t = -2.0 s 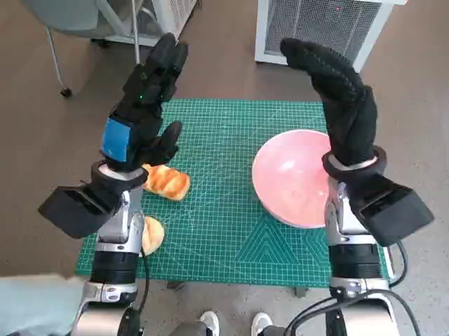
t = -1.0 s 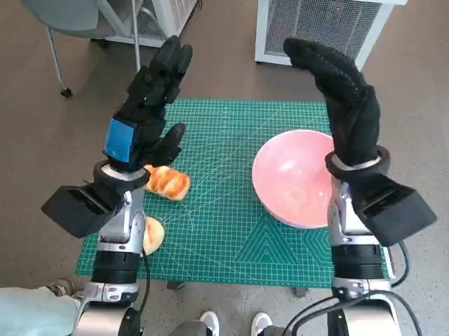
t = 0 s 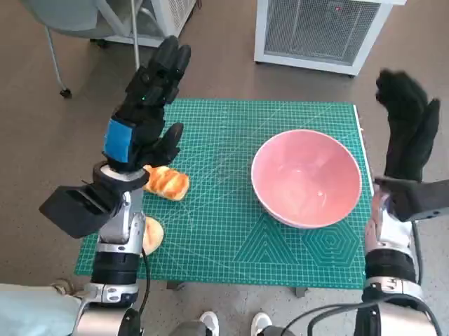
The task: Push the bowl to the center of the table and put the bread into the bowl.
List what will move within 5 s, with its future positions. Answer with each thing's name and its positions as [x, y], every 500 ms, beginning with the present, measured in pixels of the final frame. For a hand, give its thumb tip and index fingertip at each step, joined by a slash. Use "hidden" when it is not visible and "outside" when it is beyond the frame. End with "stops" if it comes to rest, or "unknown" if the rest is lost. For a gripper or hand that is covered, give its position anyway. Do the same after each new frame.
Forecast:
pink bowl: [307, 179] [307, 179] [296, 174] [280, 172] [263, 173] [250, 175] stops
hand on the left: [180, 126]/[186, 48] [181, 127]/[188, 49] [180, 127]/[186, 48] [177, 128]/[183, 49] [173, 130]/[178, 51] [170, 130]/[175, 52] [168, 131]/[172, 54] [173, 130]/[177, 52] [176, 127]/[182, 43] [178, 134]/[184, 45] [145, 139]/[153, 66]
hand on the right: [436, 101]/[385, 73] [422, 114]/[379, 100] [392, 127]/[355, 120] [358, 129]/[323, 127] [342, 121]/[308, 119] [328, 115]/[294, 113] [343, 97]/[303, 92] [357, 80]/[298, 57] [356, 93]/[285, 57] [356, 101]/[280, 61] [360, 106]/[281, 62]

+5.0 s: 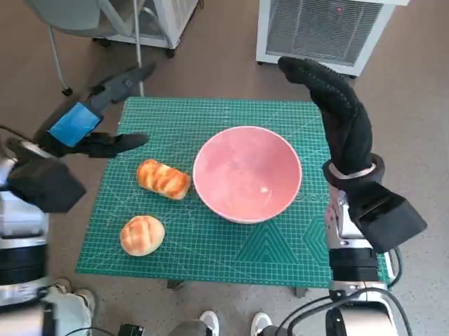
long bread loaf: [163, 180] [163, 180] [163, 180] [163, 180] [163, 180] [163, 179] [162, 178] [154, 169] [159, 135] [219, 140] [243, 166]
hand on the left: [145, 139]/[153, 66] [140, 165]/[151, 102] [139, 187]/[161, 132] [146, 188]/[169, 142] [153, 188]/[176, 153] [158, 189]/[182, 162] [156, 189]/[182, 166] [146, 181]/[174, 158] [146, 153]/[179, 120] [205, 157]/[246, 124] [226, 175]/[270, 148]
hand on the right: [360, 106]/[281, 62] [361, 106]/[283, 62] [364, 104]/[286, 62] [364, 104]/[286, 62] [364, 104]/[286, 63] [364, 105]/[286, 63] [369, 107]/[290, 65] [373, 109]/[293, 66] [374, 110]/[294, 66] [373, 110]/[293, 67] [380, 108]/[298, 64]

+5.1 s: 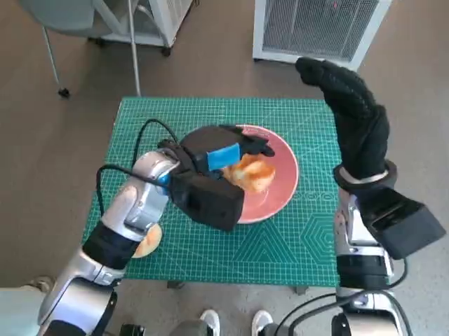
long bread loaf: [246, 171] [246, 175] [246, 179] stops
round bread bun: [142, 236] [142, 236] [142, 236] [142, 236] [142, 236] [142, 236] [143, 235] [145, 228] [140, 218] [132, 192] [196, 148]
hand on the left: [228, 178]/[272, 153] [186, 193]/[222, 151] [143, 208]/[171, 149] [108, 227]/[132, 156] [107, 256]/[138, 193] [127, 264]/[158, 208] [141, 258]/[170, 208] [146, 252]/[174, 208] [141, 241]/[167, 209] [133, 217]/[158, 179] [197, 172]/[227, 136]
hand on the right: [382, 108]/[299, 63] [378, 109]/[296, 64] [374, 111]/[293, 66] [371, 112]/[291, 67] [369, 111]/[289, 68] [368, 109]/[288, 68] [373, 108]/[291, 66] [376, 108]/[294, 65] stops

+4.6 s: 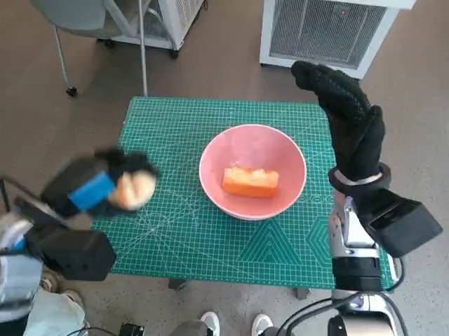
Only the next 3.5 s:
round bread bun: [130, 187] [213, 138] [240, 139] [254, 153] [253, 160] [245, 157] [242, 158] [241, 158]
hand on the left: [131, 212]/[156, 173] [214, 162]/[245, 127] [236, 162]/[273, 129] [244, 174]/[287, 142] [255, 170]/[285, 122] [218, 124]/[231, 55] [178, 112]/[196, 35] [179, 121]/[201, 40]
hand on the right: [377, 108]/[295, 66] [377, 107]/[295, 66] [381, 107]/[296, 65] [385, 107]/[298, 64] [388, 106]/[301, 62] [390, 105]/[302, 59] [395, 100]/[300, 53] [398, 93]/[296, 46]

